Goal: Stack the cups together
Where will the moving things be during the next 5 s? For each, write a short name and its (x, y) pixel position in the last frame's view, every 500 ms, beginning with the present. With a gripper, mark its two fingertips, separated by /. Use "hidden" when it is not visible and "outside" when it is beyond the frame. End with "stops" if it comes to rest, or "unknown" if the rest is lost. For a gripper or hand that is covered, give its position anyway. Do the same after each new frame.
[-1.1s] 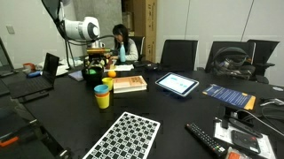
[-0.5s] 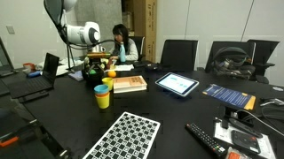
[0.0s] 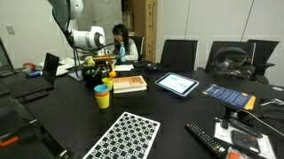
yellow plastic cup: (107, 84) (107, 84) (109, 84) (113, 81) (115, 78) (107, 77) (99, 77) (94, 76) (94, 80) (97, 86) (99, 91)
gripper: (108, 78)/(96, 80) (110, 85)/(100, 87) (108, 87)/(106, 87) (107, 84)/(107, 84) (112, 81)/(112, 81) (104, 85)/(104, 85) (94, 81)/(94, 81) (89, 79)/(89, 79) (89, 84)/(89, 84) (92, 88)/(92, 88) (98, 89)/(91, 90)

